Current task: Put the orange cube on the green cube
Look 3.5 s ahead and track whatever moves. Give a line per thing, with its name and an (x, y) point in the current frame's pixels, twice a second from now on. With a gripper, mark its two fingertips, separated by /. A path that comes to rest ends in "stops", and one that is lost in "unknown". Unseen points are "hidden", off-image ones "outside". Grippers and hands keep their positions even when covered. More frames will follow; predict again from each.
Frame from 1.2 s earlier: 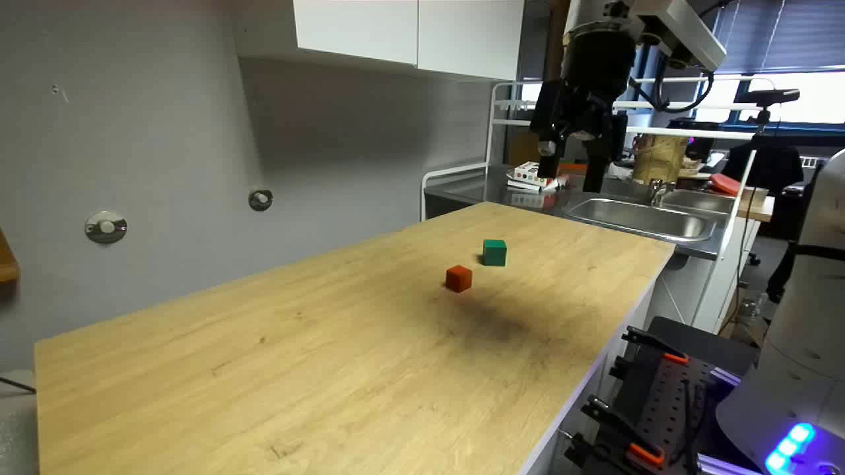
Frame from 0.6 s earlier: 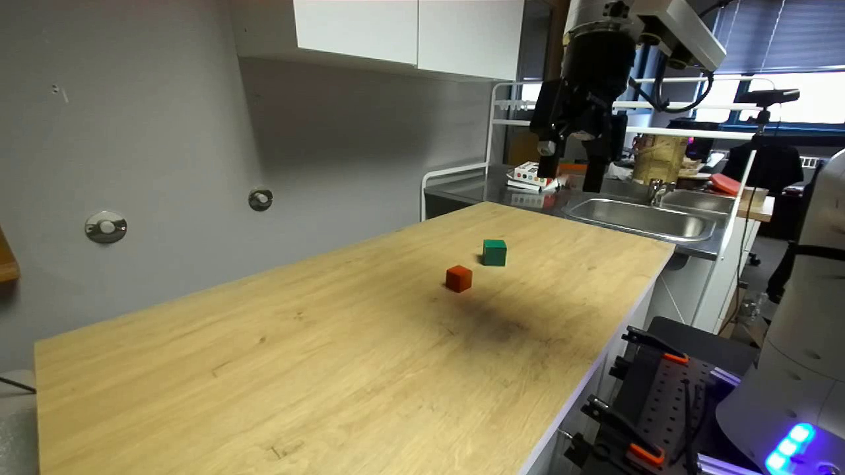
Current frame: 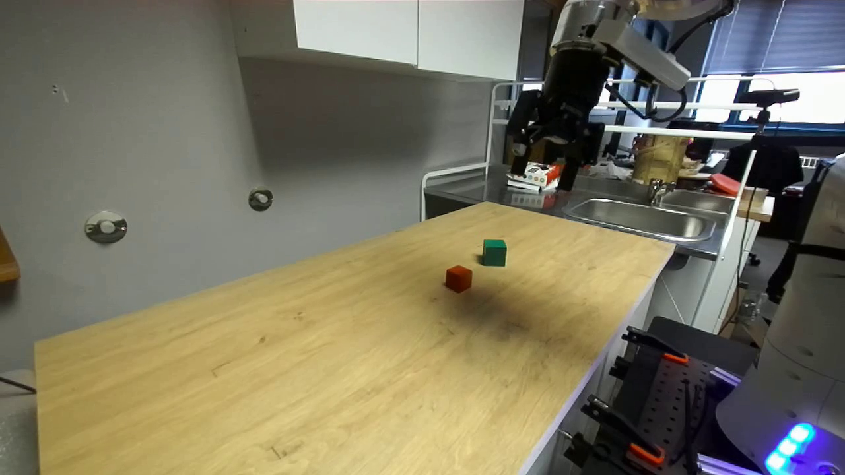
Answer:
orange cube: (458, 278) (458, 278) (458, 278) (458, 271) (457, 265) (461, 256) (474, 245) (487, 235)
gripper: (561, 187)/(519, 173) (515, 211)/(475, 201) (498, 253)/(458, 252) (477, 270)/(440, 273) (462, 275)/(445, 277) (468, 246)/(451, 247) (484, 225)/(468, 223) (495, 229)/(479, 226)

